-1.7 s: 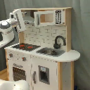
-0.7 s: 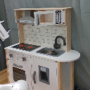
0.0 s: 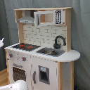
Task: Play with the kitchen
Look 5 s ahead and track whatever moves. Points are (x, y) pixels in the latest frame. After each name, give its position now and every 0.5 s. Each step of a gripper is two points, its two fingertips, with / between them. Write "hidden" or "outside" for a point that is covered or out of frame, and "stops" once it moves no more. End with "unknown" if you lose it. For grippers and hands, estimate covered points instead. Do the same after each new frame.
white robot gripper: (0, 30)/(4, 38) (0, 37)/(4, 45) (0, 44)/(4, 52) (0, 51)/(5, 58) (1, 55)/(7, 63) (4, 58)/(9, 66) (8, 58)/(13, 66) (11, 61)/(15, 70) (13, 61)/(16, 71) (14, 62)/(16, 71) (16, 63)/(17, 72)

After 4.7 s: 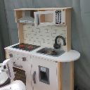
white oven door with window: (20, 76) (20, 76) (20, 76) (20, 76) (20, 76) (19, 77) (16, 78) (13, 78) (10, 78) (9, 78) (7, 78)
white robot gripper: (15, 62)/(16, 72) (17, 63)/(18, 72) (19, 64)/(19, 73) (20, 64)/(20, 72) (20, 65)/(20, 68) (19, 66)/(19, 69) (15, 67)/(15, 69) (10, 68)/(11, 70) (8, 68)/(8, 71) (5, 69)/(6, 71) (3, 69)/(4, 71)

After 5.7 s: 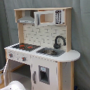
white robot gripper: (3, 69)/(3, 72) (3, 70)/(3, 74) (1, 69)/(3, 76) (0, 67)/(2, 76) outside outside outside outside outside outside outside

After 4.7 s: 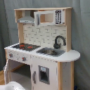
white robot gripper: outside outside outside (10, 54)/(8, 63) (13, 57)/(10, 65) (15, 60)/(11, 67) (16, 61)/(13, 68) (17, 62)/(14, 68) (17, 63)/(14, 69) (17, 63)/(14, 69) (17, 64)/(14, 71)

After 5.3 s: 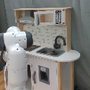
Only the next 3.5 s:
white robot gripper: (16, 65)/(14, 72) (16, 66)/(14, 73) (15, 67)/(14, 74) (14, 68)/(13, 76) (13, 70)/(13, 77) (8, 71)/(8, 79) (4, 73)/(3, 81) (5, 73)/(4, 81)

